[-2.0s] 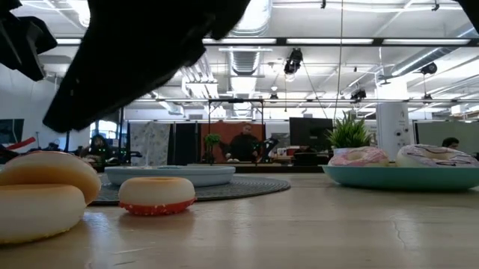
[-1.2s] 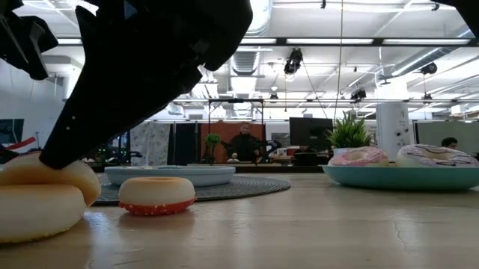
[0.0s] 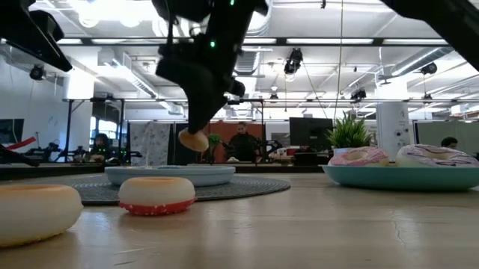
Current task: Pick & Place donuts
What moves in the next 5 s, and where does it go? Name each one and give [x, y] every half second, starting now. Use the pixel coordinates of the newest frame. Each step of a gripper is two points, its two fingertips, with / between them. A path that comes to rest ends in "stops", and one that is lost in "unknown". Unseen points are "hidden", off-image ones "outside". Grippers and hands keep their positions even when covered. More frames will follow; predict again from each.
golden donut with pink icing: [193, 140] [201, 161] [203, 164] [206, 168] stops
donut with red icing: [157, 196] [157, 196] [157, 196] [157, 196] [157, 196] [158, 196] [159, 196] [183, 113] [172, 50] [172, 44] [172, 38]
robot's left gripper: [66, 64]/[56, 57] [71, 62]/[64, 54] [69, 64]/[64, 55] [69, 63]/[64, 56] [74, 60]/[69, 54] [73, 61]/[67, 54] [73, 61]/[67, 54] [79, 56]/[73, 50] [112, 6]/outside [147, 28]/[152, 25] [165, 37]/[171, 35]
robot's right gripper: [193, 130]/[193, 130] [201, 153]/[201, 152] [203, 159]/[204, 155] [210, 99]/[200, 100] [179, 136]/[162, 129] [152, 192]/[146, 178] [159, 212]/[160, 203] [137, 64]/[138, 65] [172, 43]/[172, 44] [175, 32]/[175, 32] [173, 31]/[173, 32]

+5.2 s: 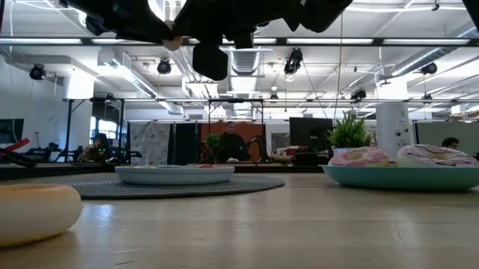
donut with red icing: [171, 36] [170, 38] [166, 58] [161, 125] [164, 146] [166, 167] [166, 171] stops
donut with yellow icing: [27, 215] [27, 215] [27, 215] [27, 215] [27, 215] [27, 215] [27, 215] [27, 215] [26, 216] [21, 216] [78, 146]
robot's left gripper: [166, 37]/[172, 35] [167, 36]/[169, 35] [162, 47]/[163, 47] [157, 134]/[157, 134] [163, 169]/[161, 171] [154, 139]/[146, 145] [109, 70]/[100, 65] [95, 71]/[85, 65] stops
robot's right gripper: [173, 31]/[173, 31] [169, 31]/[168, 33] [181, 27]/[192, 51] [260, 14]/[275, 33] [257, 17]/[273, 36] [255, 12]/[271, 33] [202, 31]/[221, 70] [74, 60]/[104, 101] outside/[18, 183] outside/[1, 233] [61, 175]/[62, 175]

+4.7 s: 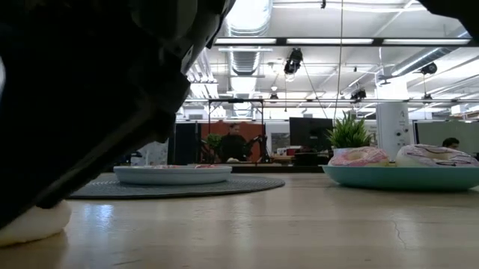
donut with yellow icing: [18, 216] [118, 99] [159, 33] [180, 40] [184, 31] [184, 31] [182, 37] [181, 44] [184, 67] [194, 114] [205, 161]
robot's left gripper: [94, 72]/[84, 66] [97, 72]/[88, 67] [127, 20]/[122, 16] [143, 16]/[143, 13] [162, 19]/[165, 17] [172, 28]/[176, 27] [178, 35]/[184, 35] [181, 33]/[182, 33] [180, 78]/[180, 78] [199, 147]/[199, 147] [204, 159]/[204, 160]
robot's right gripper: outside/[1, 243] [110, 94]/[111, 94] [158, 23]/[158, 24] [181, 32]/[181, 33] [185, 24]/[185, 24] [185, 23]/[185, 23] [186, 24]/[186, 25] [184, 25]/[185, 29] outside/[252, 15] outside/[274, 5] outside/[275, 2]

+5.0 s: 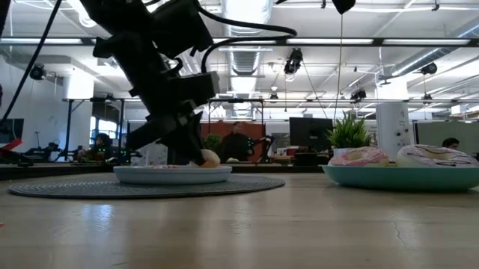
donut with yellow icing: [205, 161] [193, 171] stops
robot's left gripper: [204, 159]/[204, 160] [189, 156]/[183, 163] [165, 56]/[155, 44] [146, 34]/[141, 15] [160, 14]/outside [148, 21]/[136, 3] [133, 48]/[123, 33] [124, 58]/[114, 44] [125, 65]/[118, 50] [106, 39]/[93, 22] [99, 35]/[84, 16]
robot's right gripper: outside/[275, 2] outside/[275, 1] outside/[296, 12] [340, 48]/[348, 60] [366, 17]/[366, 33] [377, 22]/[373, 38] [382, 57]/[381, 69] [381, 49]/[379, 61] [373, 54]/[369, 65] [372, 63]/[369, 74] [372, 63]/[369, 74]

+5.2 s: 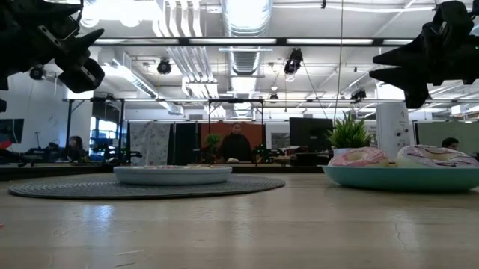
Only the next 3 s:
robot's right gripper: [372, 63]/[369, 74] [372, 63]/[369, 74] [382, 54]/[374, 62] [406, 43]/[389, 50] stops

